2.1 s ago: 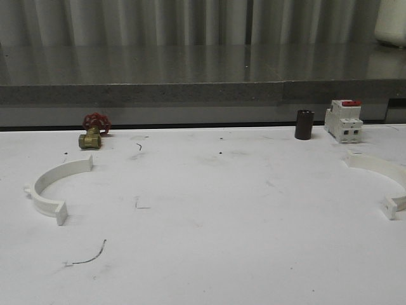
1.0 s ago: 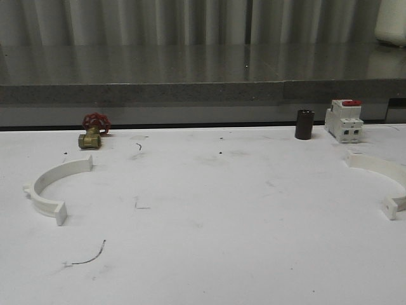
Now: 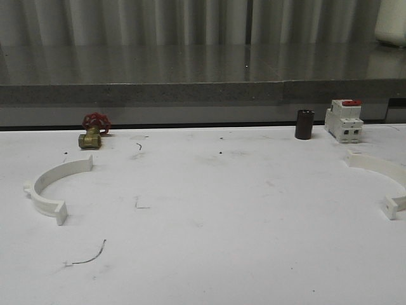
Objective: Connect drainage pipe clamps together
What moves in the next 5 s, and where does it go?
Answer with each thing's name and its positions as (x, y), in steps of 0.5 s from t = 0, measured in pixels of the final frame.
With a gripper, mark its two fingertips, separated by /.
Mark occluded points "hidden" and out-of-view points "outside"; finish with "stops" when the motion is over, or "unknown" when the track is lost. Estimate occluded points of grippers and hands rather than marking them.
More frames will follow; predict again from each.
white half-ring pipe clamp: (57, 189) (57, 189) (57, 189) (57, 189) (59, 190) (65, 181) (92, 169) (150, 175) (191, 181) (204, 186) (206, 189)
robot's left gripper: outside outside outside/(23, 153) (26, 172)/(57, 172) (32, 195)/(60, 195) (39, 196)/(51, 196) (45, 173)/(56, 173) (112, 178)/(124, 179) (182, 176)/(195, 176) (182, 188)/(194, 187) (176, 188)/(203, 188)

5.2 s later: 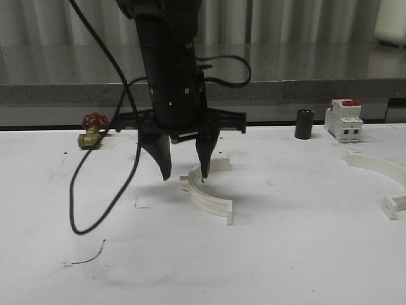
white half-ring pipe clamp: (385, 184) (385, 184) (385, 184) (385, 184) (385, 184) (385, 184) (385, 184) (385, 184) (384, 182) (355, 175) (290, 172)
robot's left gripper: (173, 174)/(202, 175) (97, 67)/(124, 71) outside outside stops
robot's right gripper: outside outside outside outside outside outside outside (404, 165)/outside (403, 184)/outside (380, 181)/(395, 181) (298, 165)/(314, 166)

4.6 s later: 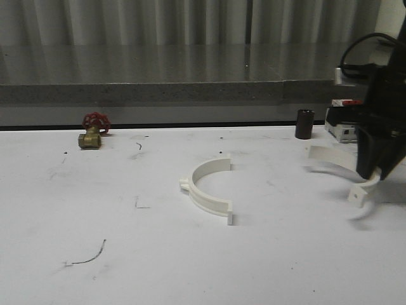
white half-ring pipe clamp: (349, 174) (277, 171) (264, 172) (260, 182) (257, 187) (254, 188) (251, 187) stops
robot's right gripper: (364, 175)/(379, 176) (287, 166)/(303, 168) (279, 175)/(295, 177) (274, 187)/(290, 189) (270, 187)/(287, 190) (264, 186)/(283, 190) (264, 151)/(284, 155) (312, 51)/(342, 51) outside outside outside

